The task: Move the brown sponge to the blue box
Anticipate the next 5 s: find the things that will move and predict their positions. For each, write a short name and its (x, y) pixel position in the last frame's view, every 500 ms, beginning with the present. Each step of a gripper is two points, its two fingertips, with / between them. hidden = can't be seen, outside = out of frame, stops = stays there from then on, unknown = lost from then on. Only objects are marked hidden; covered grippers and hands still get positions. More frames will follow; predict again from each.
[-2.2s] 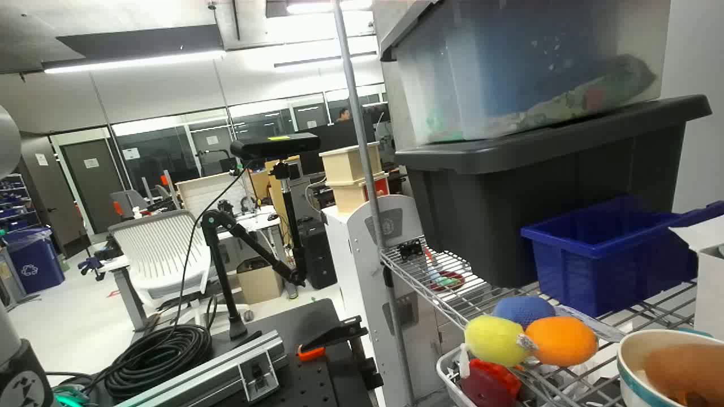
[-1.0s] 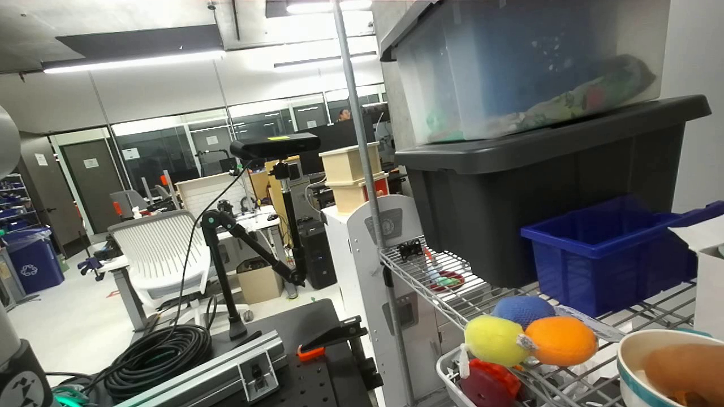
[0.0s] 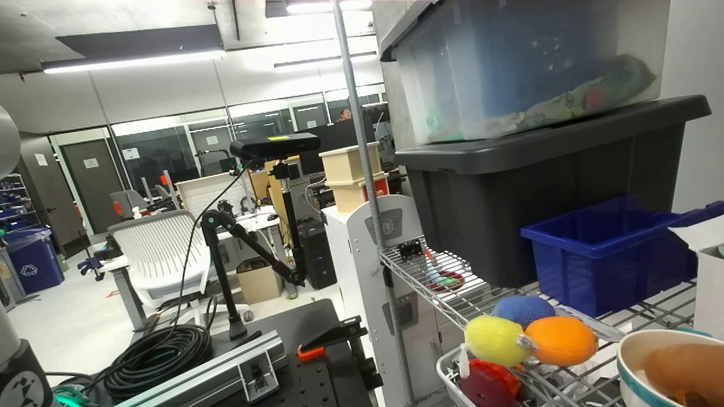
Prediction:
brown sponge: (702, 374) (702, 374) (702, 374) (702, 374) (702, 374) (701, 374) (692, 372) (683, 370) stops
white bowl with teal band: (700, 388) (700, 388) (700, 388) (700, 388) (700, 388) (698, 387) (688, 385) (679, 383) stops
gripper: outside outside outside outside outside outside outside outside/(454, 39) outside/(519, 70) outside/(492, 76) outside/(459, 83)

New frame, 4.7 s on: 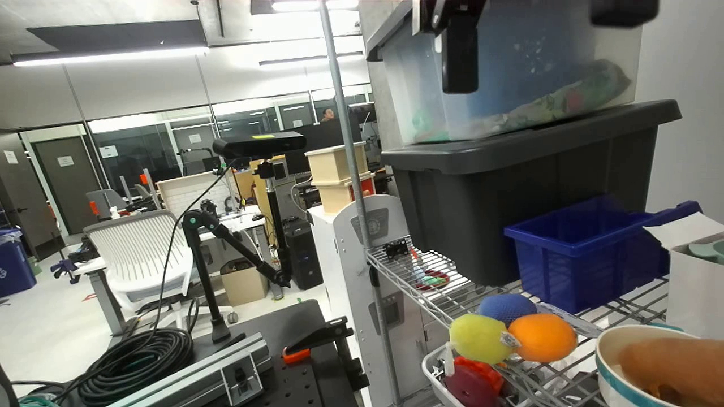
gripper: outside/(473, 81) (649, 1)/(459, 84) (649, 1)/(459, 84) (649, 1)/(459, 84) (607, 68)/(447, 116) (569, 188)/(448, 188) (625, 263)/(507, 246) (645, 335)/(532, 308) (675, 325)/(562, 304) (701, 301)/(588, 287) outside/(609, 297)

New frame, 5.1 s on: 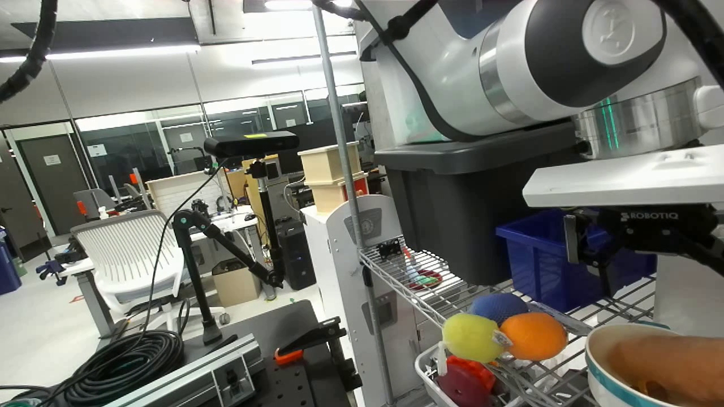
brown sponge: (667, 365) (667, 365) (667, 365) (667, 365) (665, 365) (660, 363) (655, 359) (657, 325) (639, 245) (615, 217) (591, 210)
white bowl with teal band: (663, 378) (663, 378) (663, 378) (663, 378) (660, 377) (655, 375) (651, 371) (646, 362) (641, 358) stops
gripper: outside/(610, 296) outside/(620, 303) outside/(627, 334) outside/(630, 324) outside/(629, 333) outside/(655, 340) (694, 348)/(687, 347) (675, 308)/(669, 307) (667, 217)/(662, 218) (610, 150)/(605, 151) (593, 153)/(589, 155)

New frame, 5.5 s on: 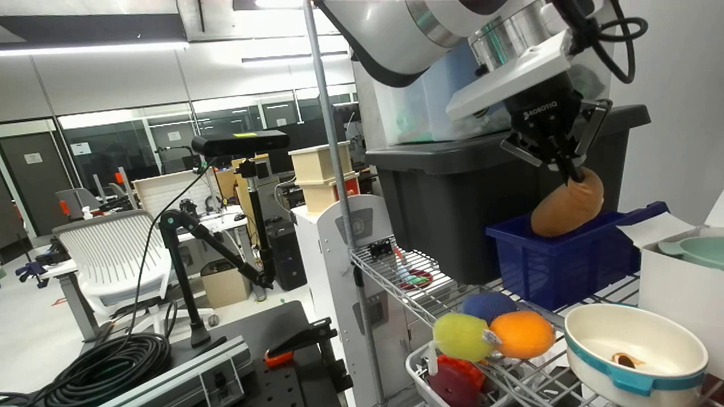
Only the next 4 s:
brown sponge: (568, 203) (560, 211) (552, 219) hidden hidden hidden hidden hidden hidden
gripper: (581, 182)/(578, 183) (579, 204)/(566, 206) (610, 190)/(557, 199) (635, 193)/(558, 204) (623, 264)/(538, 258) (557, 270)/(477, 258) (496, 208)/(424, 208) (489, 154)/(413, 167) (485, 159)/(410, 171)

